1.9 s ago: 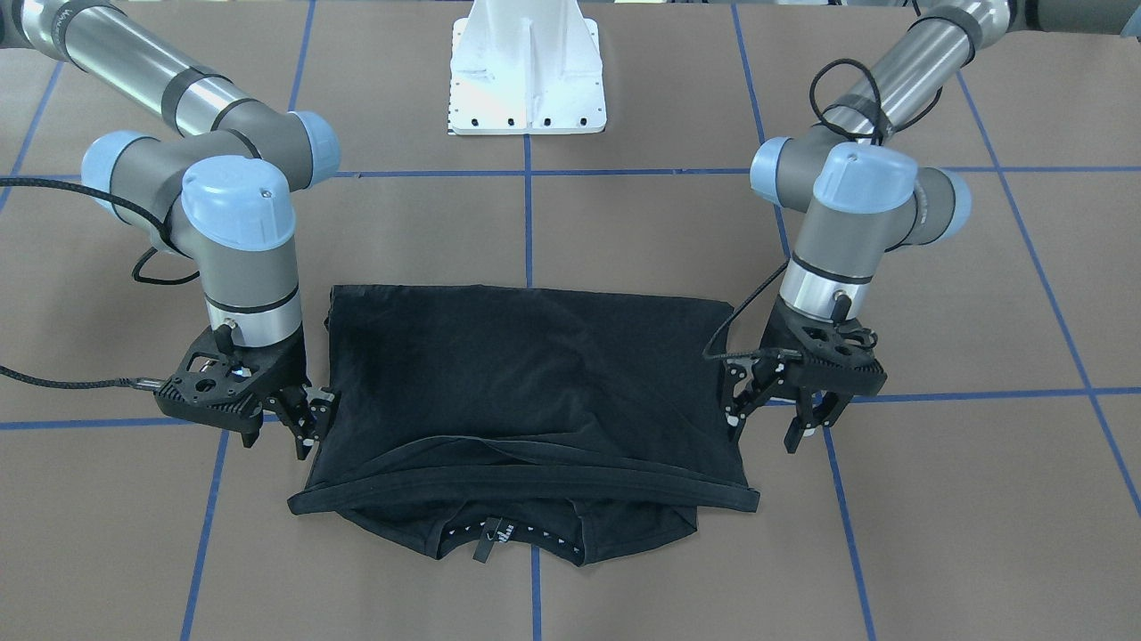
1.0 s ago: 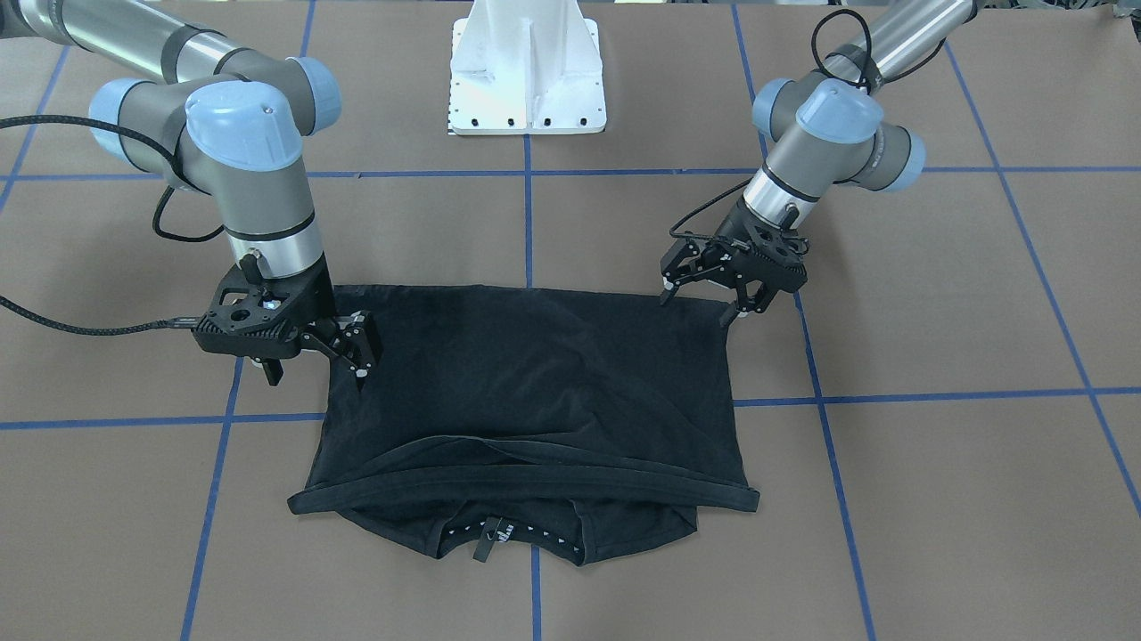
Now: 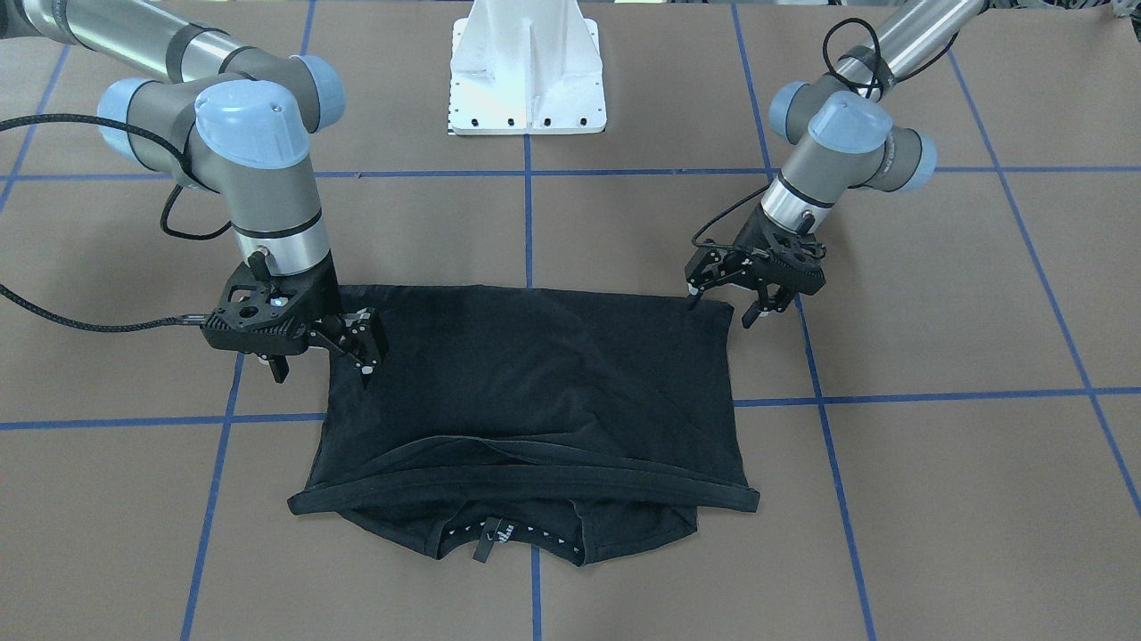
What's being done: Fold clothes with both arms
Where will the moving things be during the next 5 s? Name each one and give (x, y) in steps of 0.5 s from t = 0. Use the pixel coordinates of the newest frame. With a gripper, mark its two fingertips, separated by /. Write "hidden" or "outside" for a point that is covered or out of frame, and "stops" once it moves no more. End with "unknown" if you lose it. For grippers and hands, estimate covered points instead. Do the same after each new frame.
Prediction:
black T-shirt: (530, 415) (530, 415) (544, 408) (561, 401) (578, 394) (623, 422) (673, 453) (688, 463) stops
robot's left gripper: (742, 325)/(690, 308) (732, 328)/(699, 318) (724, 326)/(699, 318) (714, 310)/(713, 309) (758, 289)/(757, 288) (858, 402)/(857, 402) (919, 544)/(914, 543) (1001, 536)/(933, 515) (1016, 492)/(935, 465) stops
robot's right gripper: (362, 385)/(288, 379) (364, 384)/(290, 378) (365, 384)/(291, 377) (367, 383)/(293, 377) (379, 375)/(305, 370) (397, 362)/(324, 358) (408, 355)/(336, 352) (448, 358)/(377, 354) (527, 417)/(460, 409) (550, 445)/(492, 438) (545, 455)/(495, 450)

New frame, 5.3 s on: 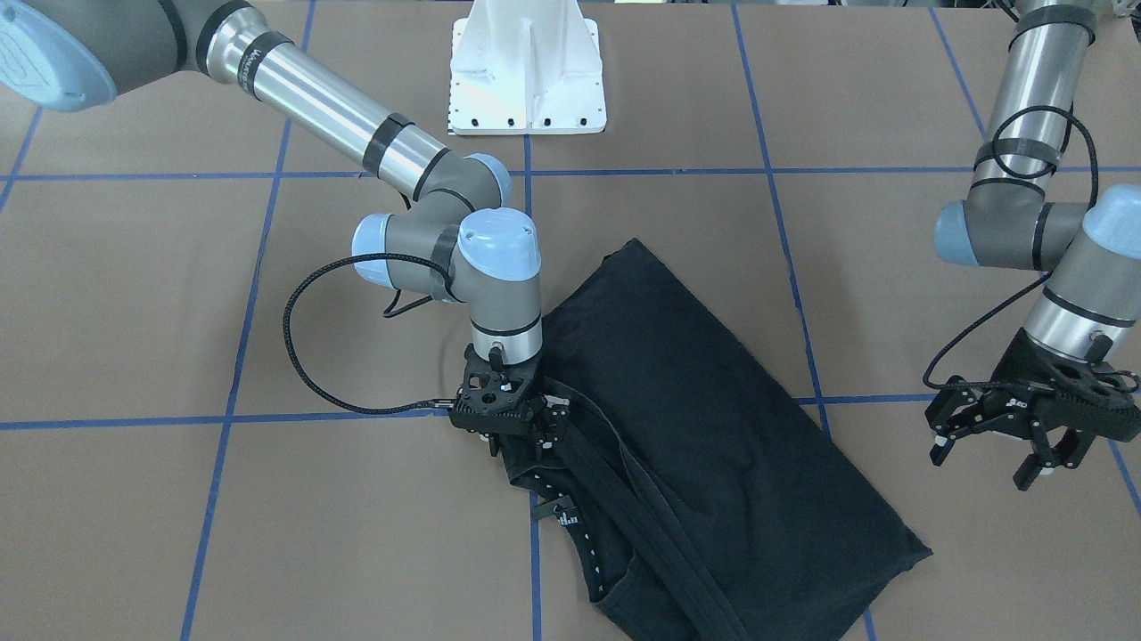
black T-shirt: (688, 463) (688, 463) (686, 462) (666, 452) (620, 415) (591, 391) (577, 381) (563, 372) stops
robot's right gripper: (540, 457)/(497, 452) (531, 458)/(503, 455) (521, 453)/(519, 453) (502, 407)/(500, 407) (481, 306)/(480, 306) (464, 257)/(463, 257) (448, 248)/(444, 248) (511, 246)/(455, 250) (548, 280)/(493, 281) (520, 287)/(509, 287) (481, 284)/(481, 284)

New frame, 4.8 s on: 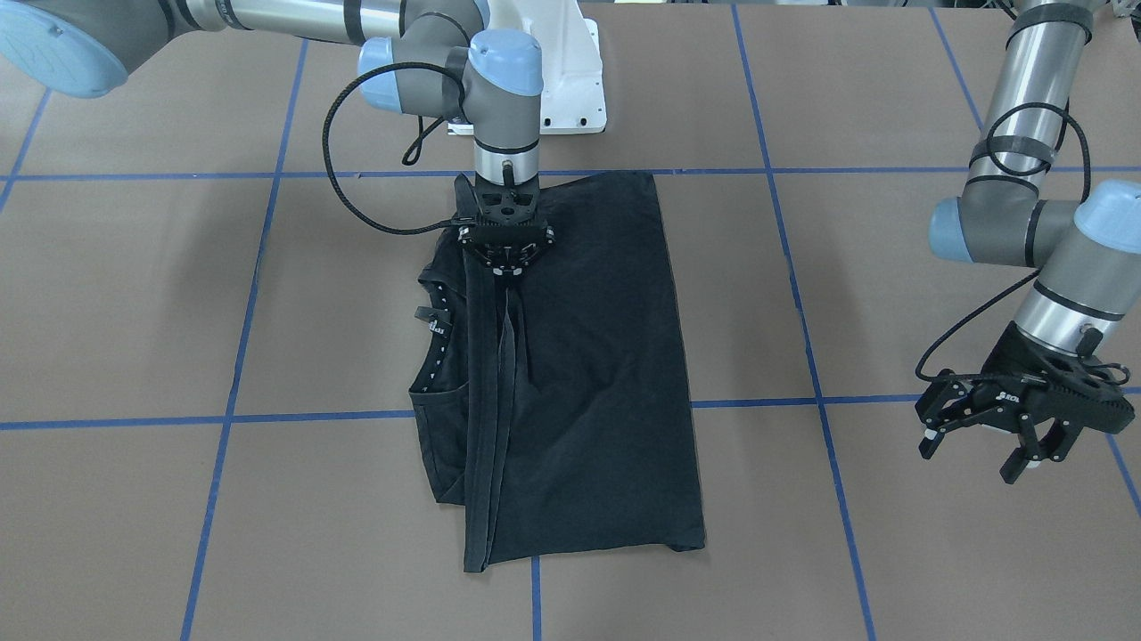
robot's left gripper: (1002, 478)/(925, 455) (1001, 478)/(924, 455) (1000, 478)/(924, 455) (998, 478)/(922, 455) (998, 478)/(922, 455) (997, 478)/(921, 454) (991, 476)/(916, 453) (979, 472)/(906, 450) (889, 440)/(824, 418) (737, 330)/(683, 310) (649, 216)/(596, 203)
robot's right gripper: (506, 287)/(506, 287) (438, 280)/(437, 280) (440, 277)/(426, 278) (487, 240)/(428, 242) (490, 212)/(443, 212) (465, 210)/(457, 210) (435, 213)/(434, 213) (423, 210)/(415, 210) (445, 211)/(395, 211) (433, 210)/(367, 215) (399, 207)/(333, 215)

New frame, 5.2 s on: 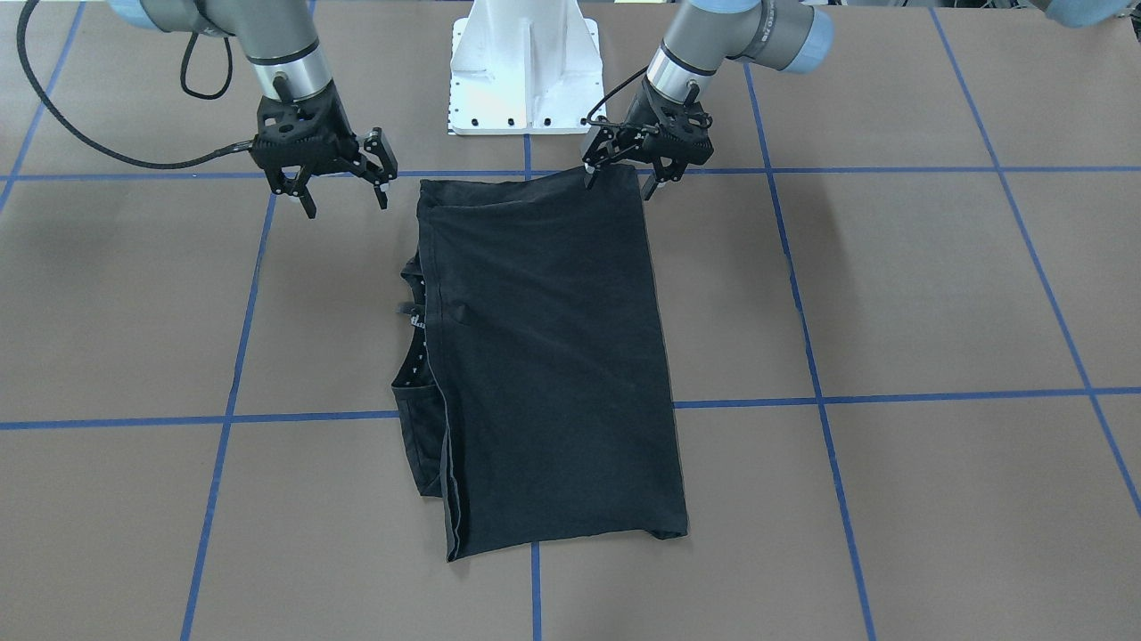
robot's left gripper: (643, 199)/(590, 188) (660, 193)/(609, 186) (652, 183)/(605, 177) (644, 178)/(605, 174) (636, 179)/(608, 176) (637, 179)/(610, 177) (634, 179)/(612, 177) (624, 177)/(621, 177) stops
robot's right gripper: (382, 207)/(317, 216) (370, 209)/(306, 220) (369, 211)/(305, 221) (372, 210)/(308, 221) (373, 210)/(309, 221) (372, 211)/(308, 222) (372, 211)/(308, 222) (372, 212)/(308, 222) (379, 216)/(316, 225) (440, 237)/(384, 238) (448, 245)/(400, 245)

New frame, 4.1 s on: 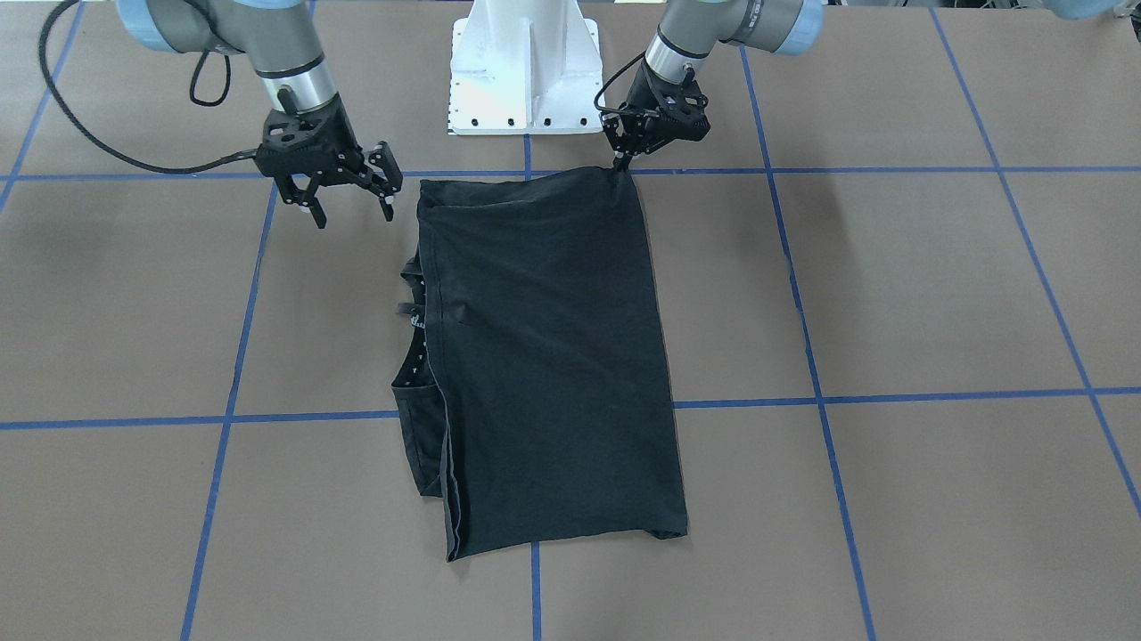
black T-shirt: (544, 360) (544, 360) (544, 360) (544, 360) (544, 360) (544, 360) (539, 333) (532, 298) (526, 264) (524, 278) (524, 306)
robot's left gripper: (619, 170)/(618, 170) (620, 170)/(620, 170) (620, 169)/(620, 169) (620, 169)/(620, 169) (620, 169)/(620, 169) (620, 169)/(619, 169) (617, 166)/(617, 166) (617, 129)/(617, 129) (628, 60)/(627, 59) (620, 113)/(620, 113) (638, 194)/(638, 194)
robot's right gripper: (388, 220)/(326, 227) (446, 239)/(390, 240) (446, 247)/(403, 247) (435, 254)/(407, 253) (432, 254)/(415, 253) (429, 254)/(418, 253) (428, 249)/(426, 248) (434, 200)/(432, 200) (425, 139)/(423, 139) (429, 195)/(427, 195) (421, 246)/(419, 246)

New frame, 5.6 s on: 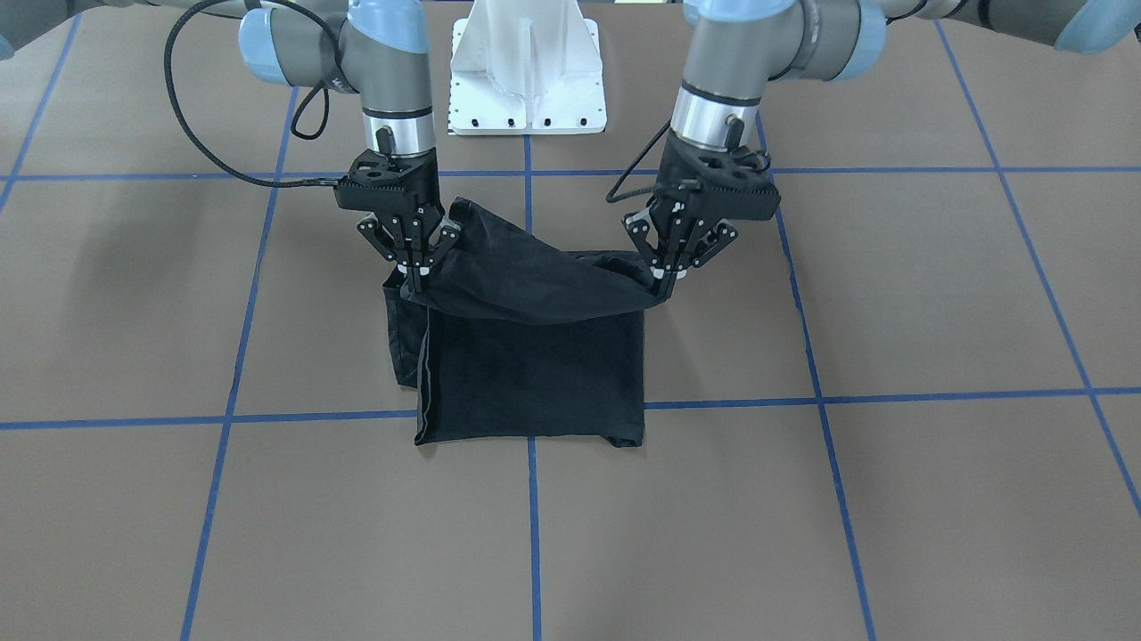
black T-shirt: (522, 340) (517, 348) (511, 356) stops
robot's left gripper: (662, 292)/(661, 292) (649, 353)/(649, 353) (642, 403)/(642, 403) (631, 431)/(630, 431) (658, 415)/(618, 412) (727, 367)/(659, 352) stops
robot's right gripper: (418, 290)/(416, 290) (413, 311)/(411, 311) (402, 329)/(398, 329) (419, 346)/(377, 340) (444, 347)/(376, 344) (484, 321)/(415, 319) (488, 289)/(428, 286) (445, 304)/(437, 304) (409, 372)/(406, 372) (434, 445)/(404, 444) (444, 432)/(371, 432)

